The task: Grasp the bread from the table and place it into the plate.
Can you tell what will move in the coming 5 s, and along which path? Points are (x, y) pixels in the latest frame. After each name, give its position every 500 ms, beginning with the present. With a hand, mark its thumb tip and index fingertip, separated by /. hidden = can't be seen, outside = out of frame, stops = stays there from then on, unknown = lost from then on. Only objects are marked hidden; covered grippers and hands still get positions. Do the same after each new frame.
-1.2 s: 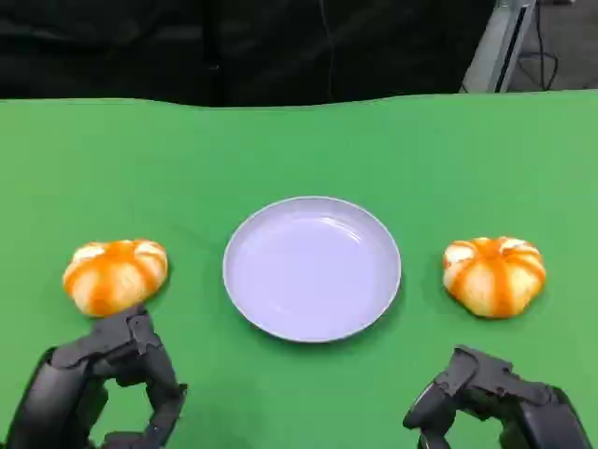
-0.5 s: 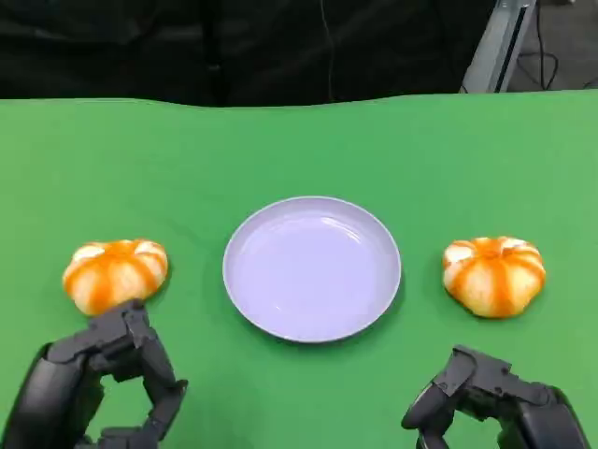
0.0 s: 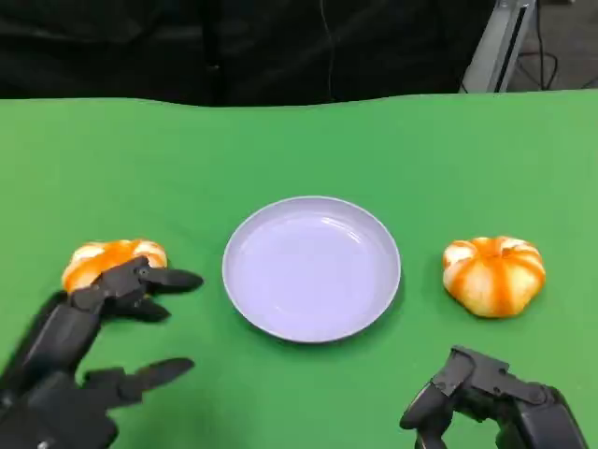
orange striped bread: (116, 277) (116, 277) (116, 277) (127, 270) (177, 222) (250, 204) (286, 257) (300, 282) (301, 283) (299, 283) (296, 284)
left robot hand: (193, 363)/(203, 281) (179, 327)/(176, 256) (165, 297)/(155, 239) (159, 289)/(164, 247) (192, 252)/(207, 213) (255, 237)/(280, 189) (290, 271)/(320, 197) (298, 281)/(330, 193) (286, 274)/(307, 167) (252, 282)/(266, 187) (196, 333)/(208, 302)
right robot hand: (422, 434)/(403, 426) (422, 434)/(403, 426) (422, 435)/(403, 427) (421, 437)/(402, 429) (420, 436)/(400, 427) (417, 435)/(398, 428) (416, 437)/(396, 430) (416, 438)/(396, 431) (416, 437)/(396, 431) (412, 437)/(391, 430) (418, 435)/(398, 427)

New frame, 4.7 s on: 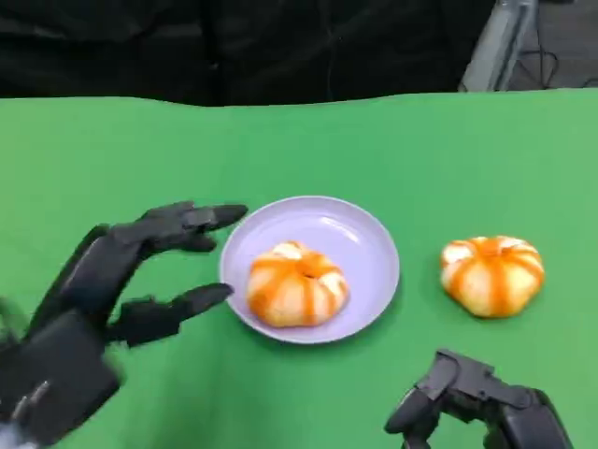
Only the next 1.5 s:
left robot hand: (233, 289)/(248, 210) (182, 353)/(189, 350) (178, 376)/(171, 420) (194, 390)/(178, 426)
right robot hand: (409, 437)/(388, 429) (422, 434)/(401, 426) stops

